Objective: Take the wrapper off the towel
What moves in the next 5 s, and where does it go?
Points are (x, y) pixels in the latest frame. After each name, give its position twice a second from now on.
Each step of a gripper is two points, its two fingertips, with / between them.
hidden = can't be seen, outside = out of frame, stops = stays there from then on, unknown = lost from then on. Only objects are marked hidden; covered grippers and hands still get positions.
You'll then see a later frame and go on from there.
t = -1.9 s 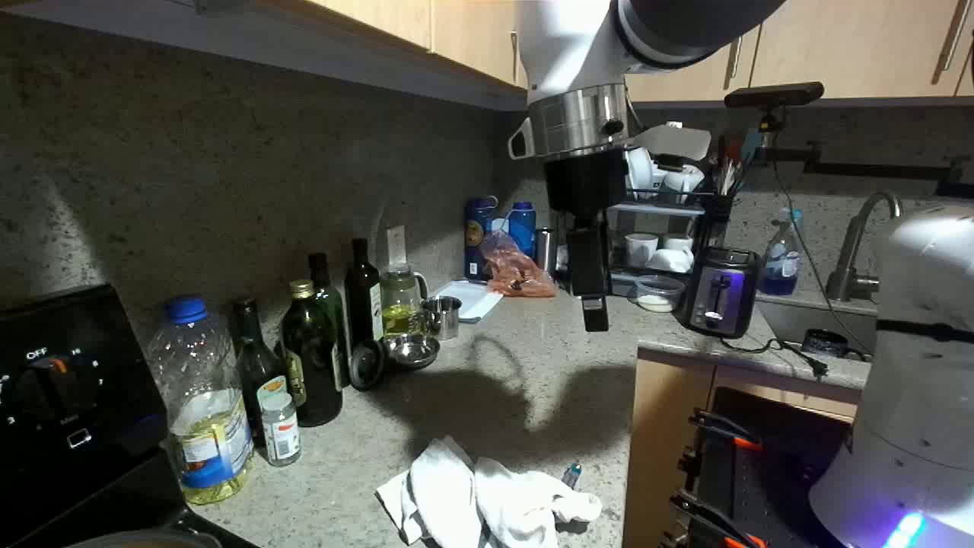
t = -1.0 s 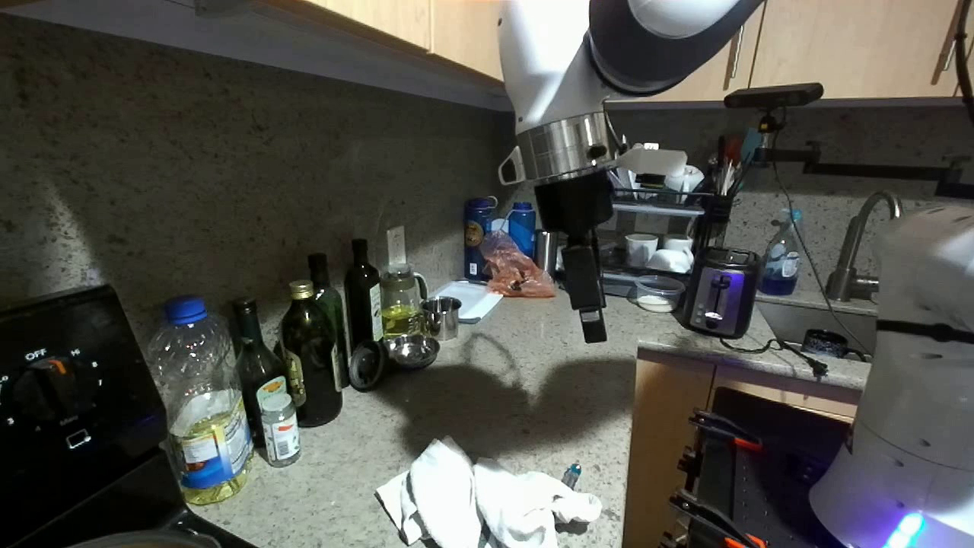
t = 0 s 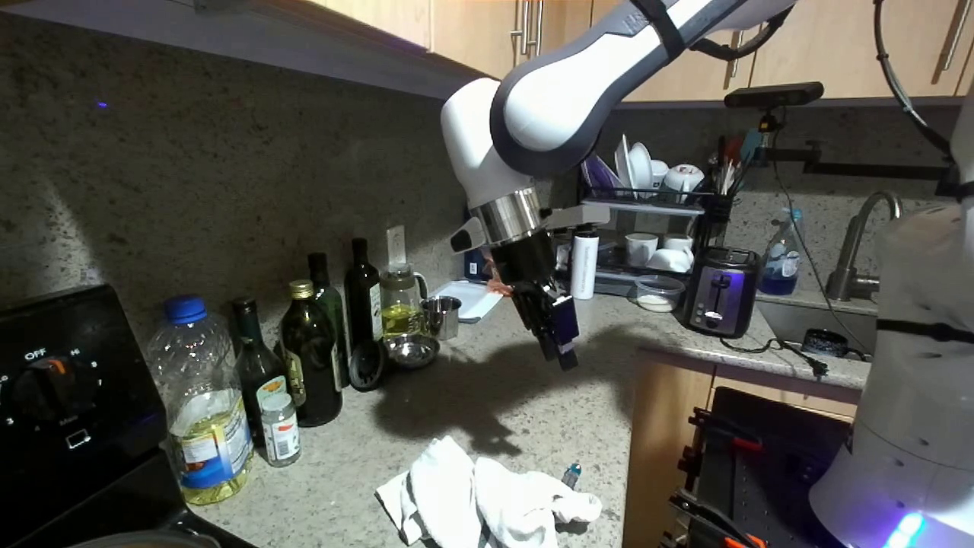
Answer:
small blue wrapper: (571, 476) (571, 476) (571, 476) (571, 476) (571, 476) (571, 476) (571, 476) (571, 476) (573, 478) (581, 486) (586, 492)
gripper: (552, 357)/(569, 367) (538, 386)/(538, 387) (551, 413)/(551, 413) (554, 417)/(555, 417) (553, 414)/(554, 414) (555, 425)/(555, 425) (556, 446)/(556, 446) (558, 460)/(559, 461) (563, 471)/(564, 471) (571, 483)/(572, 483) (589, 486)/(589, 486)

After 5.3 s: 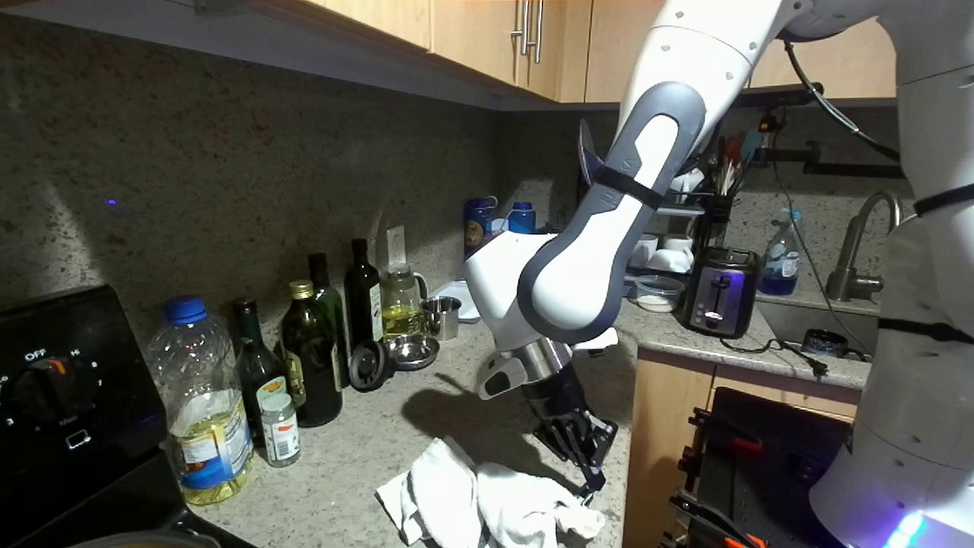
gripper: (596, 484)/(597, 484) (579, 486)/(580, 486) (573, 482)/(574, 482) (580, 470)/(585, 473) (581, 469)/(595, 475) (585, 473)/(600, 480) (582, 474)/(616, 490) (598, 487)/(607, 491) (603, 491)/(604, 492) (595, 491)/(612, 499) (582, 482)/(617, 498)

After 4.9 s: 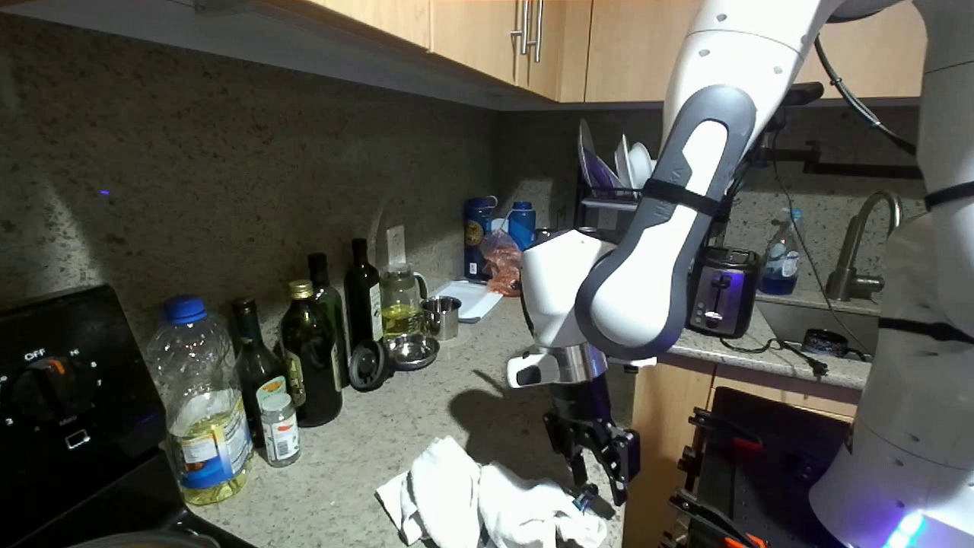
small blue wrapper: (584, 499) (592, 507) (598, 511) (607, 522) (617, 533) (592, 508) (562, 478) (543, 460) (532, 448) (535, 455) (538, 461)
white towel: (484, 505) (486, 505) (489, 507) (488, 508) (487, 510) (481, 506) (475, 502) (468, 499) stops
gripper: (581, 481)/(619, 498) (596, 491)/(603, 494) (602, 493)/(603, 494) (603, 496)/(604, 496) (618, 513)/(619, 514) (618, 517)/(620, 518) (579, 475)/(580, 476) (530, 427)/(530, 428) (531, 445)/(532, 446) (531, 449)/(532, 450) (527, 441)/(538, 460)

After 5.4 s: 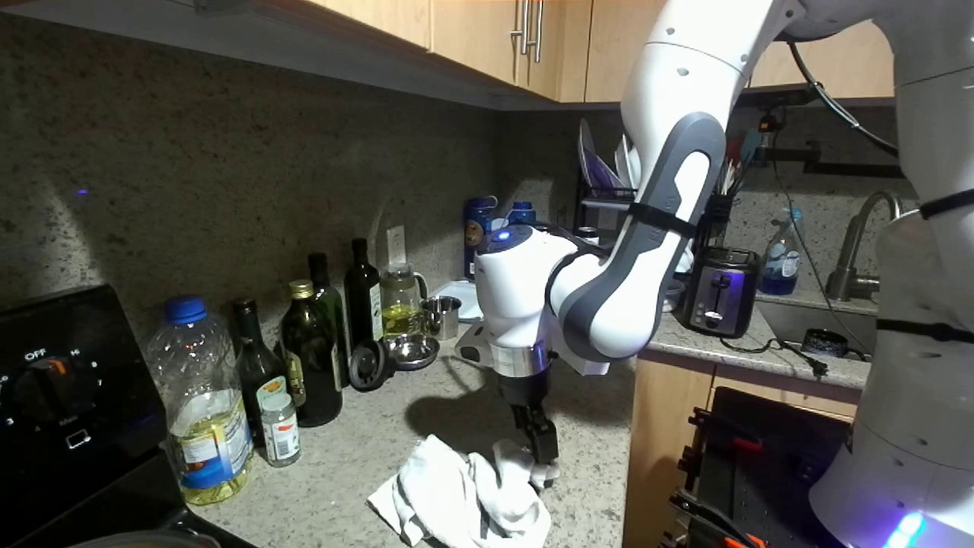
small blue wrapper: (540, 466) (539, 464) hidden hidden (527, 434) (545, 417) (556, 406) (549, 431) (545, 444) stops
white towel: (464, 496) (464, 496) (464, 496) (463, 495) (465, 492) (473, 486) (477, 482) (477, 489) stops
gripper: (522, 427)/(542, 464) (518, 438)/(536, 467) (515, 445)/(522, 455) (515, 449)/(522, 459) (519, 428)/(526, 438) (543, 409)/(552, 418) (558, 397)/(567, 406) (543, 398)/(553, 408) (525, 437)/(526, 437) (528, 436)/(528, 436) (547, 418)/(548, 418)

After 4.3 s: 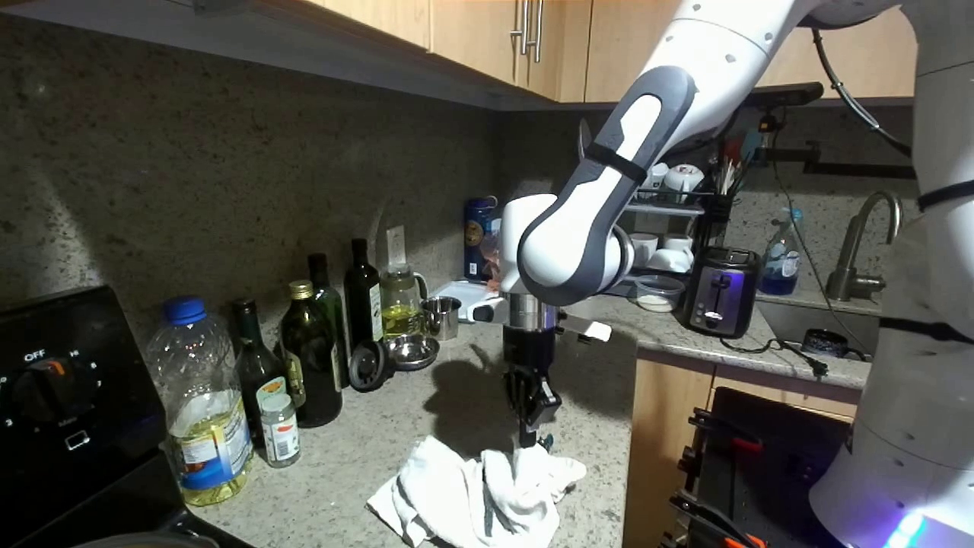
gripper: (527, 442)/(527, 443) (535, 425)/(535, 425) (546, 419)/(546, 419) (530, 436)/(539, 437) (518, 426)/(547, 425) (531, 429)/(558, 427) (535, 437)/(562, 434) (532, 440)/(563, 437) (535, 444)/(561, 441) (547, 452)/(558, 450) (548, 451)/(558, 450)

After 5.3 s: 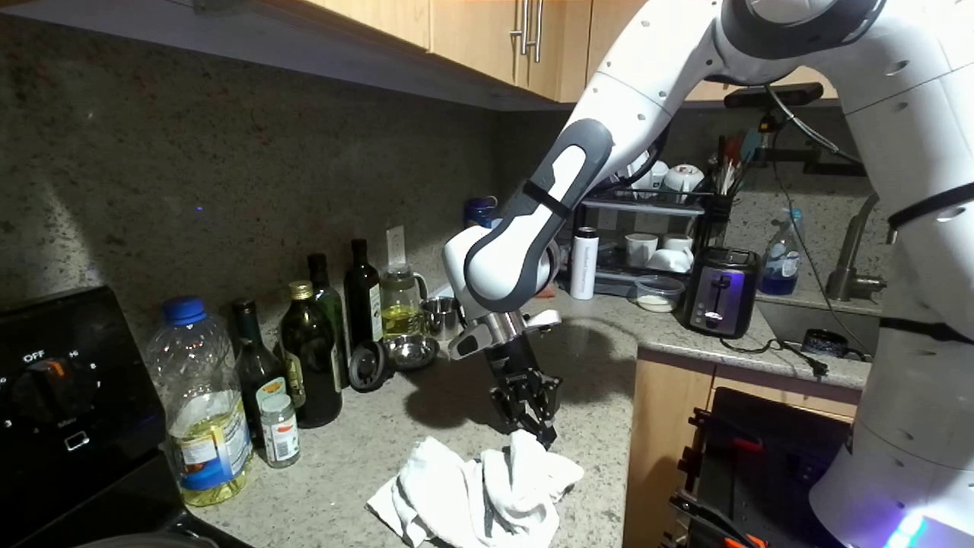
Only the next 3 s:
small blue wrapper: (545, 438) (541, 399) (559, 389) (546, 389) (539, 395) (543, 402) (546, 410)
gripper: (542, 440)/(551, 439) (538, 395)/(548, 397) (566, 380)/(576, 381) (547, 381)/(555, 385) (546, 400)/(551, 405) (539, 404)/(549, 417) (539, 388)/(559, 415)

